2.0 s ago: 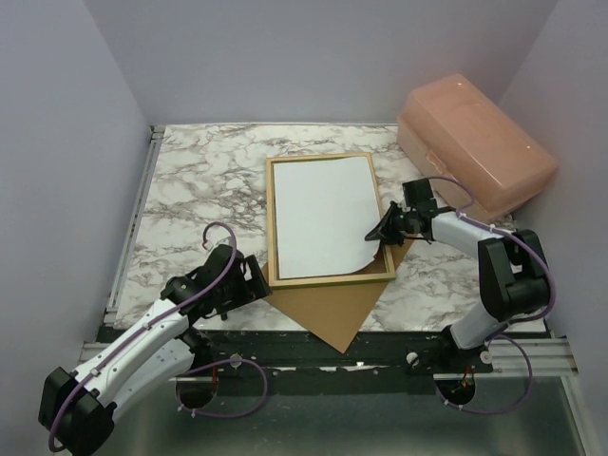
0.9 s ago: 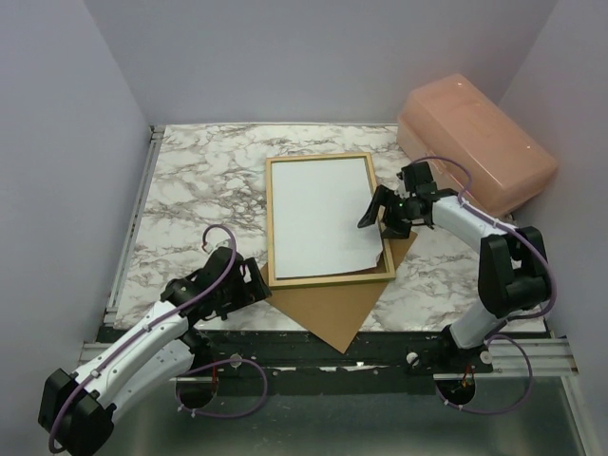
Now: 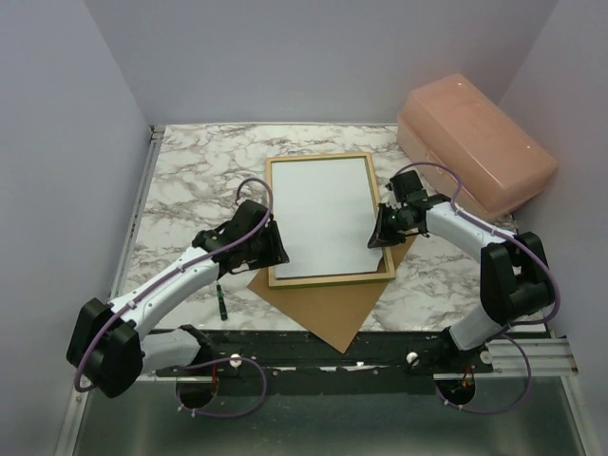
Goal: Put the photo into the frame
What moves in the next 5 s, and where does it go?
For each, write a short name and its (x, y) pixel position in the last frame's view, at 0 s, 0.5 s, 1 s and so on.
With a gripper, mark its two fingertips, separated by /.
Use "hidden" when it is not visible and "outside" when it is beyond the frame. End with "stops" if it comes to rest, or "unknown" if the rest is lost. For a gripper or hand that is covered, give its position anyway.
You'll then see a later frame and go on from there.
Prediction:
white photo sheet: (325, 218) (325, 218) (325, 218) (325, 218) (325, 218) (325, 218) (325, 218) (325, 218) (321, 216) (307, 206) (279, 185)
wooden picture frame: (326, 219) (326, 219) (326, 219) (326, 219) (326, 219) (326, 219) (326, 219) (326, 219) (322, 218) (307, 207) (280, 186)
brown backing board: (332, 262) (332, 262) (332, 262) (332, 262) (332, 262) (332, 262) (332, 262) (332, 262) (332, 262) (331, 260) (322, 250)
robot's left gripper: (274, 262)/(287, 259) (289, 256)/(297, 255) (288, 259)/(296, 259) (288, 259)/(296, 259) (288, 259)/(296, 259) (284, 258)/(307, 257) (287, 232)/(315, 230) (281, 266)/(307, 261) (279, 282)/(305, 276) (271, 292)/(299, 285) (267, 296)/(296, 290)
robot's right gripper: (370, 245)/(371, 245) (378, 260)/(379, 260) (383, 262)/(383, 262) (377, 256)/(378, 257) (385, 269)/(386, 269) (384, 269)/(385, 269) (373, 260)/(382, 260) (387, 248)/(398, 250) (375, 253)/(386, 256) (350, 242)/(361, 248) (303, 216)/(320, 223)

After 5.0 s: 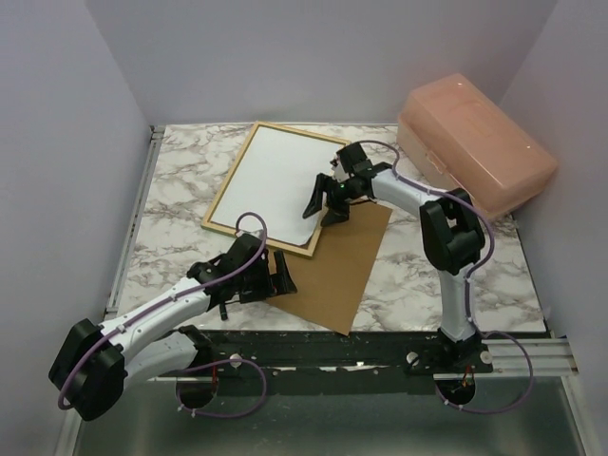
white photo sheet: (279, 185) (282, 188) (280, 186) (277, 184) (271, 183) (253, 185) (248, 186) (256, 190) (259, 196) (258, 203) (255, 204)
wooden picture frame: (280, 186) (283, 188) (280, 186) (277, 184) (271, 183) (253, 185) (248, 186) (256, 190) (259, 196) (258, 203) (255, 204)
brown backing board: (322, 250) (322, 250) (321, 249) (319, 247) (318, 246) (322, 245) (325, 245) (338, 250) (349, 263) (350, 283) (348, 290)
robot's left gripper: (267, 296)/(296, 289) (260, 297)/(290, 289) (240, 283)/(272, 274) (243, 280)/(270, 275) (247, 280)/(274, 277) (253, 280)/(279, 277) (264, 278)/(290, 273) (270, 277)/(296, 271) (291, 297)/(316, 296) (294, 327)/(320, 328) (283, 321)/(315, 319)
robot's right gripper: (304, 217)/(320, 224) (302, 230)/(325, 238) (354, 253)/(378, 266) (332, 225)/(351, 237) (301, 201)/(318, 213) (274, 215)/(293, 225) (354, 235)/(376, 249) (360, 251)/(382, 263) (380, 259)/(404, 272) (387, 276)/(412, 290) (384, 293)/(409, 307)

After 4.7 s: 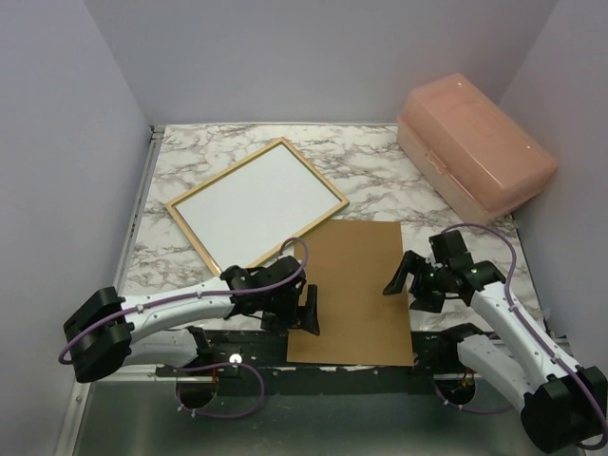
white photo sheet: (257, 206) (253, 202) (250, 197) (244, 190) stops
wooden picture frame: (257, 206) (253, 202) (250, 197) (244, 190) stops
brown backing board: (349, 291) (348, 290) (348, 290) (348, 290) (348, 290) (346, 291) (336, 294) (327, 306) (328, 318) (329, 320) (332, 313)
robot's left gripper: (288, 332)/(318, 333) (281, 280)/(302, 277) (289, 245)/(303, 245) (277, 224)/(295, 222) (280, 268)/(303, 261) (293, 278)/(316, 269) (282, 286)/(305, 277) (267, 297)/(290, 289) (251, 309)/(279, 298) (259, 316)/(287, 308) (270, 314)/(295, 306)
robot's right gripper: (385, 291)/(410, 306) (381, 289)/(406, 304) (379, 286)/(403, 302) (378, 283)/(403, 300) (388, 273)/(412, 290) (382, 284)/(406, 302) (373, 284)/(394, 301) (366, 282)/(383, 298) (373, 312)/(395, 328) (377, 323)/(400, 338) (367, 319)/(382, 334)

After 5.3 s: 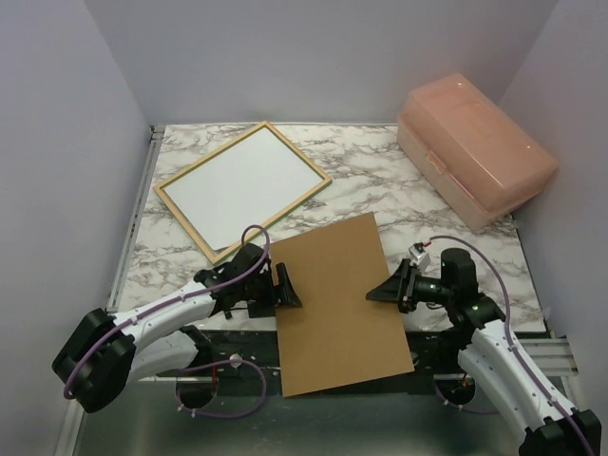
brown backing board: (336, 304) (351, 275) (382, 239) (392, 229) (380, 227) (365, 228) (358, 240) (360, 253) stops
robot's left gripper: (277, 312)/(300, 304) (275, 305)/(299, 297) (271, 280)/(299, 274) (288, 268)/(316, 261) (303, 261)/(328, 253) (308, 261)/(331, 252) (309, 247)/(328, 237) (313, 252)/(332, 242) (297, 286)/(319, 272) (303, 272)/(321, 260) (312, 264)/(326, 255)
robot's right gripper: (367, 295)/(371, 301) (377, 260)/(378, 260) (407, 225)/(408, 226) (413, 215)/(413, 215) (389, 216)/(390, 216) (349, 220)/(378, 218) (334, 221)/(366, 221) (339, 227)/(372, 228) (380, 238)/(410, 250) (407, 232)/(432, 250) (391, 219)/(411, 235)

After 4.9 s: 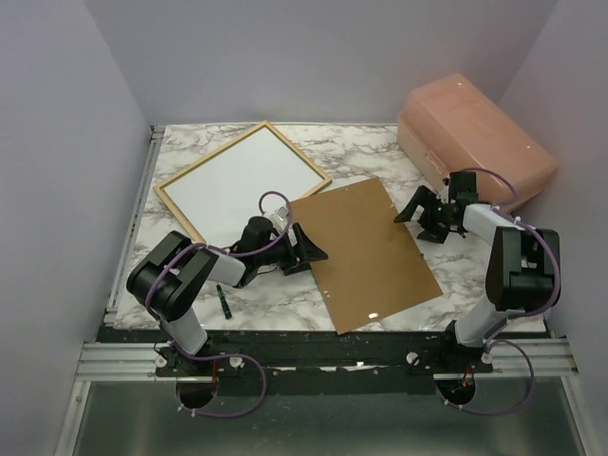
white photo sheet: (241, 187) (241, 187) (241, 187) (241, 187) (241, 187) (241, 187) (241, 187) (241, 187) (237, 191) (261, 204) (300, 218)
wooden picture frame: (241, 188) (241, 188) (241, 188) (241, 188) (241, 188) (241, 188) (241, 188) (241, 188) (237, 191) (261, 204) (300, 218)
brown backing board: (364, 252) (356, 255) (348, 261) (344, 264) (311, 256) (222, 214) (164, 204) (162, 214) (173, 221) (209, 235) (233, 247)
robot's left gripper: (312, 265)/(326, 255) (305, 266)/(320, 257) (300, 253)/(314, 247) (308, 257)/(311, 256) (284, 248)/(285, 248) (199, 234)/(200, 233) (149, 247)/(149, 246) (147, 252)/(147, 252) (151, 255)/(152, 255) (185, 256)/(186, 256) (205, 260)/(205, 259)
robot's right gripper: (396, 221)/(417, 237) (386, 226)/(403, 240) (382, 244)/(396, 261) (379, 253)/(391, 271) (378, 250)/(393, 268) (334, 238)/(356, 250) (284, 213)/(304, 221) (278, 208)/(295, 213) (290, 209)/(294, 210) (321, 209)/(323, 210) (358, 209)/(360, 209)

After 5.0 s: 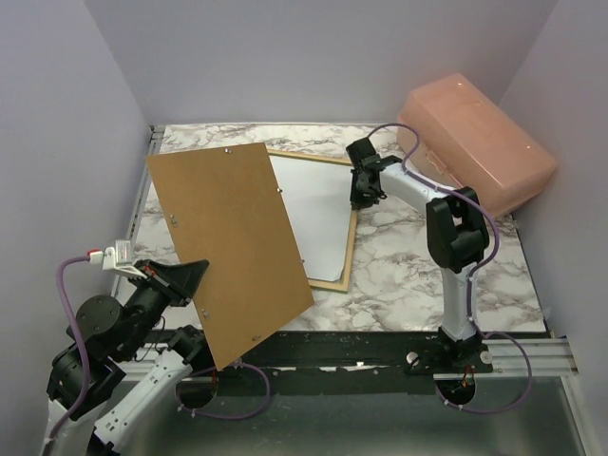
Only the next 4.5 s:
white photo sheet: (300, 218) (327, 218) (327, 218) (327, 218) (328, 220) (333, 226) stops
wooden picture frame: (300, 218) (327, 218) (327, 218) (327, 218) (328, 219) (333, 226) stops
brown backing board: (233, 247) (237, 250) (256, 259) (269, 265) (272, 266) (274, 265) (280, 264) (301, 253) (310, 247) (314, 244)
robot's left gripper: (205, 260)/(205, 259) (209, 259)/(210, 259) (226, 263)/(227, 263) (241, 265)/(242, 265) (244, 265)/(245, 265) (245, 264)/(246, 264) (247, 264)/(248, 263) (263, 255)/(263, 254) stops
robot's right gripper: (359, 208)/(361, 209) (378, 210)/(401, 211) (367, 234)/(372, 234) (368, 266)/(368, 266) (372, 279)/(372, 279) (386, 289)/(386, 289) (357, 255)/(387, 257) (353, 247)/(367, 254) (357, 246)/(357, 248) (360, 246)/(360, 247)

